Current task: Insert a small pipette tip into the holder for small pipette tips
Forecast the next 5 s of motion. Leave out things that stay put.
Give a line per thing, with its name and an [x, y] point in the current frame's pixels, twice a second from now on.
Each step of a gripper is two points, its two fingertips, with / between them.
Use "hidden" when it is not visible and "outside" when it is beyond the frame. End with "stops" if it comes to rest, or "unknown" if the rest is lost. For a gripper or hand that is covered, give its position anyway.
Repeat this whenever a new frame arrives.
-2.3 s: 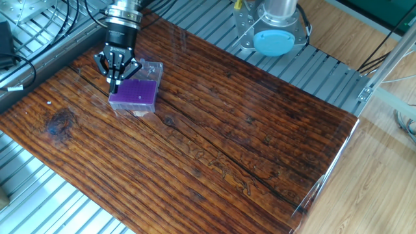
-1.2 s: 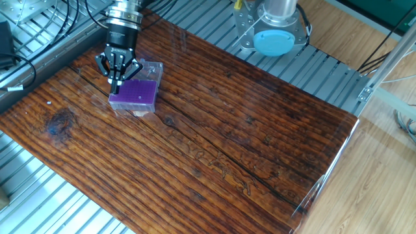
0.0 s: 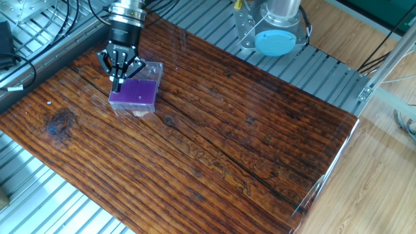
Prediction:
small clear pipette tip: [116, 93] [121, 90] [125, 88] [121, 86] [118, 85] [118, 87] stops
gripper: [114, 90]/[114, 90] [119, 84]/[119, 84] [125, 84]/[124, 84] [117, 83]/[117, 83] [115, 81]/[115, 81] [116, 82]/[116, 82] [116, 84]/[115, 84] [116, 85]/[116, 85] [116, 85]/[116, 85] [117, 82]/[117, 82] [119, 80]/[118, 80]

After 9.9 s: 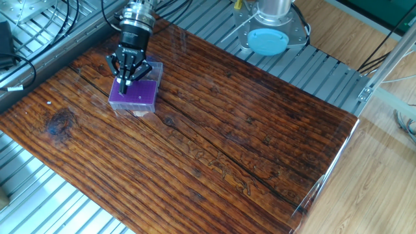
small clear pipette tip: [122, 94] [122, 94] [122, 94] [124, 95] [138, 116] [150, 133] stops
gripper: [120, 91]/[119, 90] [120, 91]/[120, 91] [121, 91]/[121, 91] [123, 92]/[122, 92] [128, 93]/[124, 92] [129, 92]/[125, 91] [128, 89]/[125, 89] [129, 85]/[126, 84] [132, 84]/[129, 83] [135, 85]/[133, 84] [141, 86]/[139, 85]

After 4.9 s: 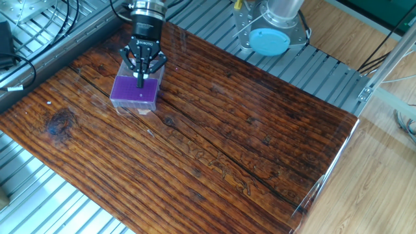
gripper: [140, 85]/[138, 85] [144, 86]/[142, 86] [149, 91]/[147, 91] [150, 94]/[148, 94] [151, 93]/[149, 93] [151, 95]/[150, 95] [145, 101]/[145, 101] [134, 111]/[134, 111] [133, 113]/[133, 113] [134, 116]/[133, 116] [137, 114]/[136, 114]

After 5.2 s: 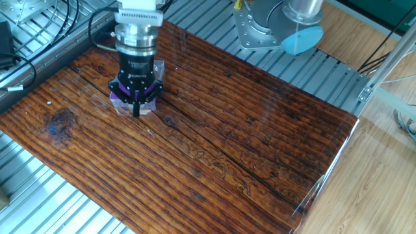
gripper: [138, 114]/[137, 115] [141, 131]/[137, 131] [150, 128]/[141, 130] [155, 124]/[146, 127] [152, 130]/[144, 133] stops

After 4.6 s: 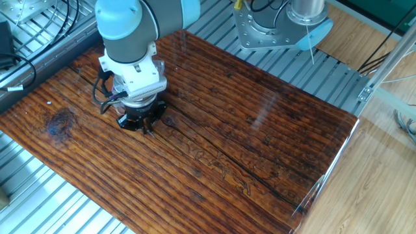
gripper: [151, 129]/[144, 132] [151, 129]/[144, 132] [150, 129]/[144, 132] [150, 128]/[144, 131] [150, 128]/[145, 131] [150, 129]/[145, 131] [149, 130]/[147, 131] [150, 124]/[149, 124] [134, 98]/[133, 98] [116, 76]/[116, 76] [113, 71]/[113, 72]

